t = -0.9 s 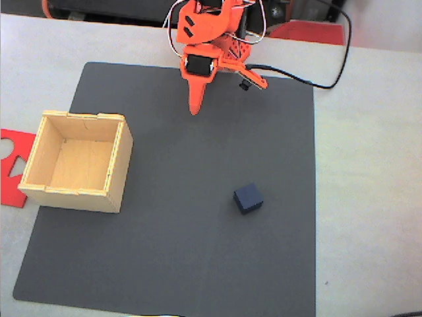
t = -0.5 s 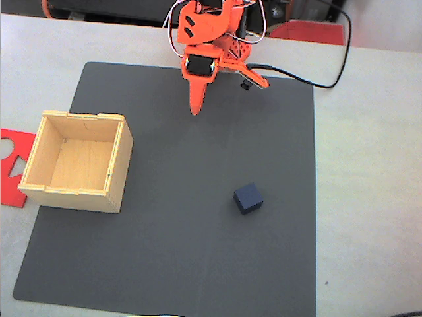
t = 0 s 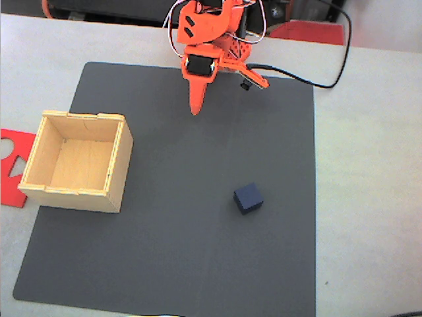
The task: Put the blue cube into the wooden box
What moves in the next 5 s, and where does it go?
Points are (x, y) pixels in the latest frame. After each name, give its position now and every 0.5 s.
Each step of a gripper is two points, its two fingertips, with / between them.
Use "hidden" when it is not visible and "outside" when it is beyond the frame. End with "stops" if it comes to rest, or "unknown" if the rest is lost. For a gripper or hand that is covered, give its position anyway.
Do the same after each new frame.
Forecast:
dark blue cube: (249, 199) (249, 199) (249, 199) (249, 199) (249, 199) (249, 199) (249, 199) (249, 199) (249, 199) (249, 199) (232, 193)
gripper: (195, 116)/(195, 116) (195, 116)/(195, 116) (195, 116)/(195, 116) (196, 116)/(196, 117) (195, 127)/(199, 148) (189, 139)/(215, 162) (176, 186)/(197, 212) (224, 192)/(238, 223) (245, 186)/(257, 216) (237, 178)/(246, 208) (237, 188)/(244, 207)

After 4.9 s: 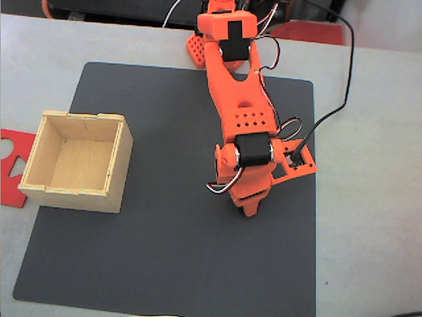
dark blue cube: (249, 199) (166, 171) (75, 127) (69, 133) (92, 152) (94, 152) (90, 148) (88, 146) (90, 151) (93, 156) (94, 158)
gripper: (237, 185)/(245, 207) (231, 191)/(235, 202) (73, 132)/(65, 140) (52, 117)/(43, 124) (97, 157)/(91, 167) (82, 139)/(74, 148) (83, 139)/(76, 148) (94, 146)/(87, 154) (96, 148)/(83, 166) (64, 82)/(63, 82) outside

